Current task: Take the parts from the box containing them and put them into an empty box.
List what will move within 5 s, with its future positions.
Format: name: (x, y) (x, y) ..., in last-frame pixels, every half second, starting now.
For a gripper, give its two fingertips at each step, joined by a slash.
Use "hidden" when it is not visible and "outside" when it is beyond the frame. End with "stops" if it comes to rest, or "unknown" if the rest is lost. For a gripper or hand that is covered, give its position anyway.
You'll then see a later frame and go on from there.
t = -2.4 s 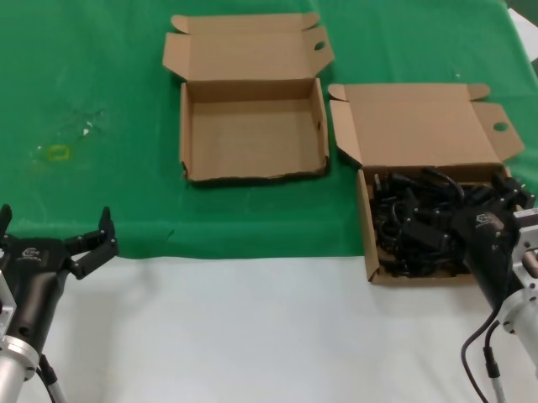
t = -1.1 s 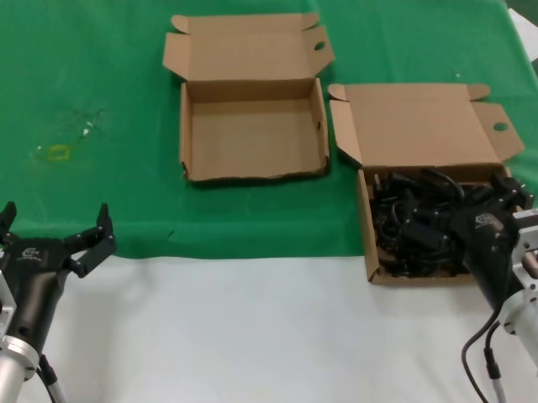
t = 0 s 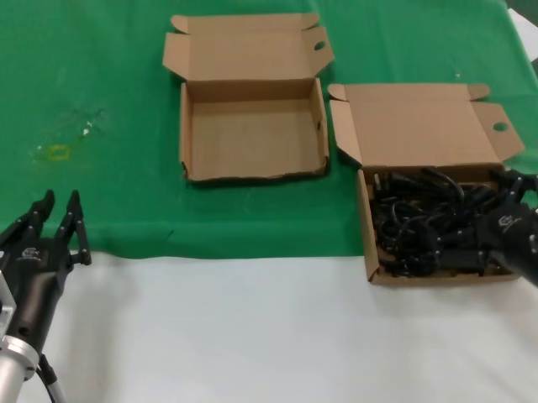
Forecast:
bundled black power cord: (435, 215) (435, 215) (435, 215) (435, 215) (435, 215) (435, 215) (435, 215) (434, 214) (434, 211) (437, 208) (435, 191)
robot's left gripper: (42, 201)/(72, 200) (54, 199)/(62, 199) stops
robot's right gripper: (425, 223)/(492, 172) (431, 235)/(476, 163) (457, 257)/(476, 177) (482, 252)/(484, 172) (482, 240)/(476, 159) (471, 237)/(463, 157) (463, 235)/(454, 164) (455, 227)/(449, 176) (453, 212)/(451, 189) (458, 206)/(457, 196) (459, 187)/(459, 179)

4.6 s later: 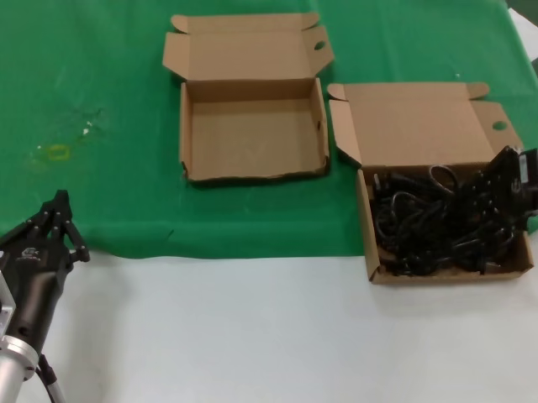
bundled black power cord: (438, 207) (435, 186) (392, 141) (321, 128) (269, 116) (249, 109) (242, 115) (243, 126) (244, 132) stops
robot's left gripper: (55, 199)/(61, 199) (55, 199)/(61, 199) (55, 199)/(61, 199) (55, 199)/(61, 199) (55, 199)/(61, 199) (55, 199)/(61, 199) (55, 199)/(61, 199) (55, 199)/(61, 199) (55, 199)/(61, 199) (53, 199)/(62, 199) (40, 201)/(74, 200)
robot's right gripper: (459, 204)/(458, 195) (457, 182)/(457, 174) (413, 141)/(414, 133) (338, 132)/(339, 124) (282, 121)/(283, 113) (265, 115)/(266, 108) (254, 120)/(255, 113) (254, 125)/(255, 117) (260, 127)/(263, 110) (261, 140)/(267, 97) (272, 157)/(292, 96)

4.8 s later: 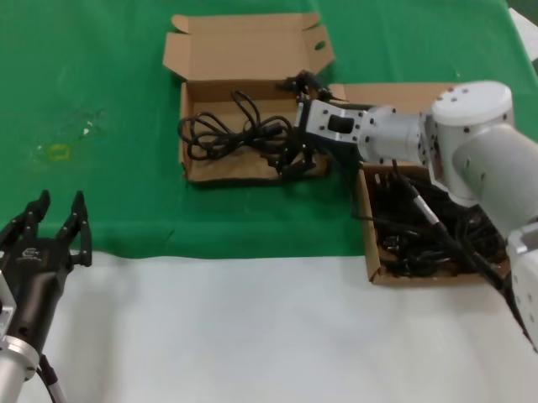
robot's left gripper: (47, 200)/(68, 199) (32, 203)/(81, 202) (14, 209)/(94, 207) (5, 213)/(100, 211) stops
robot's right gripper: (266, 150)/(279, 93) (283, 165)/(316, 103) (310, 175)/(360, 122) (345, 184)/(410, 144) (386, 192)/(462, 166) (410, 194)/(493, 177) stops

